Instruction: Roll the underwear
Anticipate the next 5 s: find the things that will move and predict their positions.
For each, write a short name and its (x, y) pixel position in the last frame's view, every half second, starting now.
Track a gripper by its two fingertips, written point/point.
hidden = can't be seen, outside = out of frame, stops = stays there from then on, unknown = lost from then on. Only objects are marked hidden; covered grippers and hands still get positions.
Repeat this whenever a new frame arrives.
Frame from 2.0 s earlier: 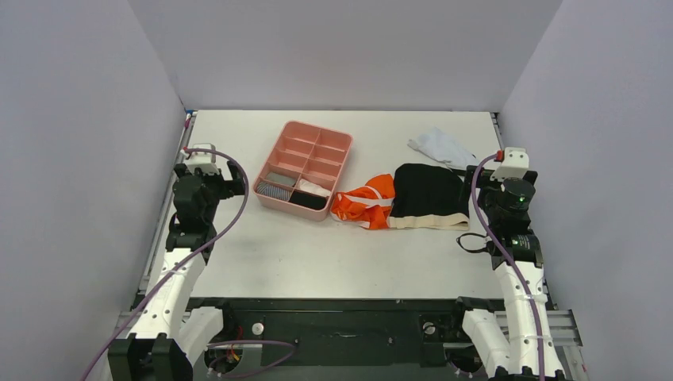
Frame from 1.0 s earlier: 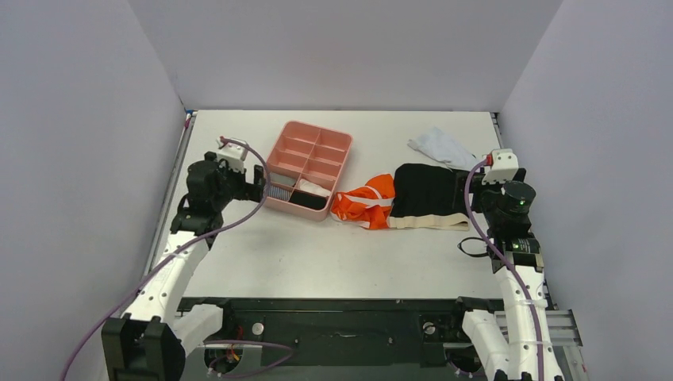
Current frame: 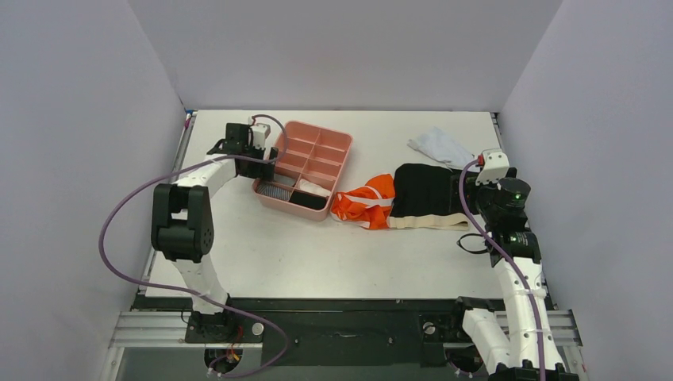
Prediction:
pink divided organizer tray: (304, 169) (283, 175) (263, 181) (248, 186) (256, 182) stops
black underwear with beige waistband: (429, 197) (429, 197) (429, 197) (429, 197) (429, 197) (429, 197) (429, 198) (450, 200) (460, 200) stops
robot's left gripper: (249, 171)/(272, 176) (246, 178)/(254, 178) (220, 193)/(224, 193) (210, 200)/(214, 199) (219, 193)/(230, 190) (192, 180)/(220, 173) (192, 174)/(221, 169) (200, 172)/(229, 169) (203, 172)/(232, 172) (245, 183)/(271, 193) (277, 186)/(301, 196)
robot's right gripper: (452, 190)/(485, 187) (451, 191)/(484, 188) (448, 195)/(480, 192) (439, 200)/(470, 195) (417, 203)/(444, 190) (394, 206)/(414, 190) (415, 212)/(429, 203) (462, 207)/(466, 206) (413, 190)/(427, 179) (362, 205)/(372, 190) (361, 207)/(368, 195)

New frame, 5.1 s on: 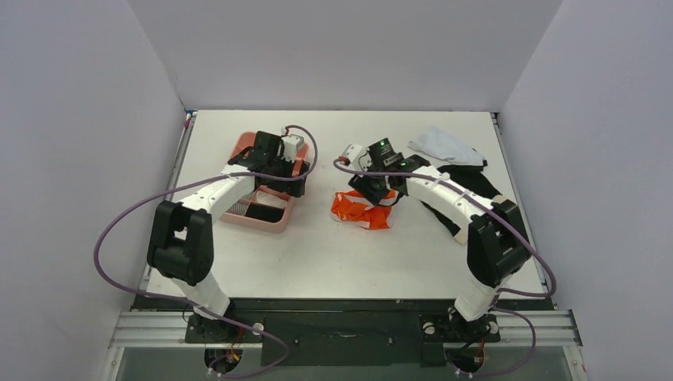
pink divided organizer tray: (259, 181) (249, 180) (239, 179) stops
orange underwear with white trim: (365, 203) (365, 203) (365, 203) (365, 204) (361, 186) (370, 196) (377, 199) (382, 197) stops
robot's left gripper: (280, 184)/(303, 192) (286, 188)/(295, 190) (272, 184)/(276, 184) (259, 179)/(285, 178) (252, 156)/(278, 161) (291, 157)/(312, 172) (339, 167)/(356, 181) (364, 193)/(380, 213) (357, 194)/(371, 212) (363, 189)/(377, 206) (369, 194)/(374, 201)
robot's right gripper: (368, 199)/(377, 187) (374, 198)/(384, 186) (361, 215)/(370, 200) (356, 213)/(361, 205) (355, 169)/(355, 169) (372, 161)/(372, 161) (375, 165)/(375, 165) (387, 155)/(387, 155) stops

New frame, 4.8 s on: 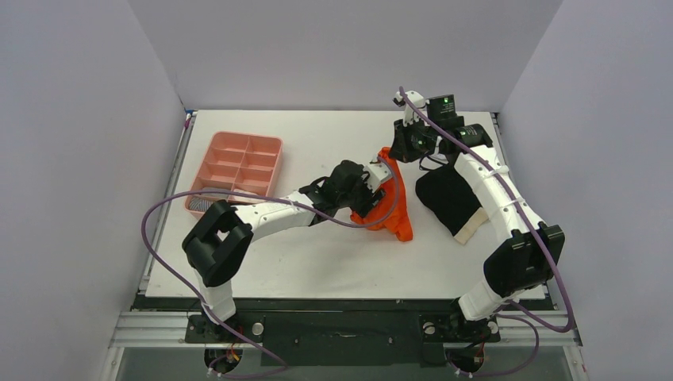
orange underwear with white trim: (384, 198) (384, 197) (391, 192) (392, 192) (392, 194) (392, 195) (392, 195) (392, 192) (387, 176) (365, 123) (369, 220)
robot's left gripper: (366, 192)/(376, 203) (370, 191)/(370, 191) (354, 166)/(366, 178) (371, 192)/(384, 209) (367, 185)/(377, 198) (375, 187)/(384, 197) (379, 187)/(386, 196) (384, 193)/(384, 193) (343, 138)/(343, 138) (337, 95)/(337, 95) (338, 264)/(339, 269)
robot's right gripper: (388, 155)/(388, 155) (390, 156)/(390, 156) (399, 151)/(399, 151) (399, 151)/(399, 151) (399, 156)/(399, 156) (399, 156)/(399, 156) (399, 156)/(399, 156) (399, 156)/(399, 156) (408, 137)/(408, 137) (404, 117)/(404, 117) (411, 232)/(414, 228)

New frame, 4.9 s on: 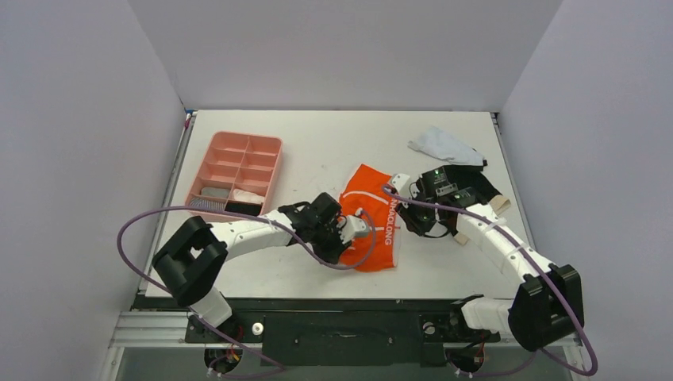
robot's left gripper: (336, 260)/(337, 261) (328, 227)/(336, 254) (322, 172)/(342, 183) (323, 184)/(346, 188) (305, 187)/(328, 200) (311, 207)/(329, 228) (313, 205)/(328, 229) (313, 202)/(330, 225) (339, 160)/(361, 172) (334, 176)/(355, 181) (350, 178)/(351, 178)
robot's right gripper: (408, 229)/(410, 225) (413, 213)/(425, 203) (392, 181)/(405, 175) (393, 187)/(399, 185) (396, 173)/(398, 173) (392, 191)/(399, 186) (389, 194)/(396, 189) (403, 183)/(412, 178) (405, 217)/(412, 213) (395, 192)/(402, 190) (398, 199)/(405, 196)

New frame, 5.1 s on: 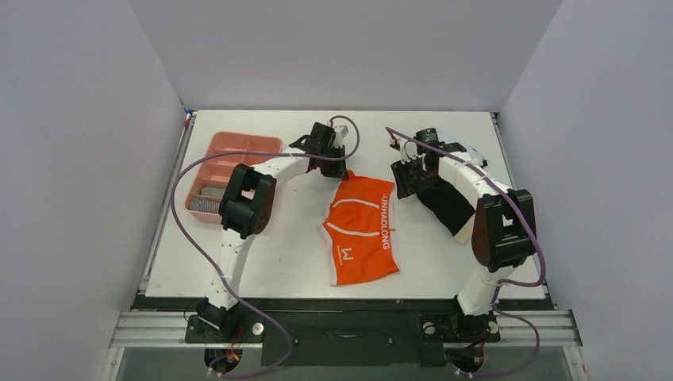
robot's left gripper: (347, 177)/(347, 177) (317, 171)/(329, 169) (324, 157)/(345, 157) (359, 164)/(376, 168) (364, 168)/(374, 170) (367, 171)/(367, 171) (359, 167)/(359, 167) (356, 166)/(358, 166) (340, 164)/(360, 165) (314, 162)/(335, 172) (322, 181)/(340, 190)
robot's right gripper: (398, 198)/(405, 195) (391, 200)/(399, 196) (390, 233)/(397, 227) (389, 245)/(395, 239) (387, 250)/(392, 245) (391, 249)/(391, 249) (400, 244)/(400, 244) (409, 239)/(409, 239) (415, 231)/(419, 228) (408, 229)/(414, 224) (395, 239)/(400, 233)

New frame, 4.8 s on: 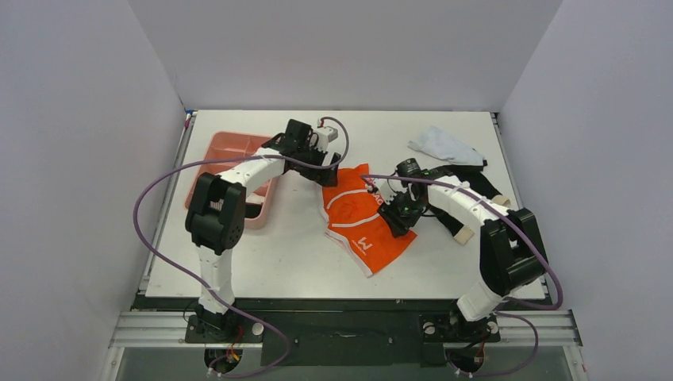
orange underwear with white trim: (365, 218) (366, 218) (360, 217) (361, 218) (362, 218) (364, 217) (367, 215) (369, 215) (373, 213) stops
robot's left gripper: (317, 174)/(337, 184) (323, 188)/(341, 196) (313, 189)/(333, 199) (312, 197)/(331, 207) (320, 212)/(337, 221) (326, 218)/(342, 225) (328, 218)/(342, 227) (334, 229)/(348, 238) (333, 226)/(347, 236) (333, 227)/(346, 238) (343, 221)/(357, 230)
robot's right gripper: (394, 237)/(399, 231) (402, 237)/(407, 232) (416, 235)/(422, 231) (404, 221)/(410, 216) (388, 229)/(393, 224) (390, 227)/(395, 223) (397, 222)/(403, 218) (398, 222)/(403, 218) (402, 221)/(407, 217) stops

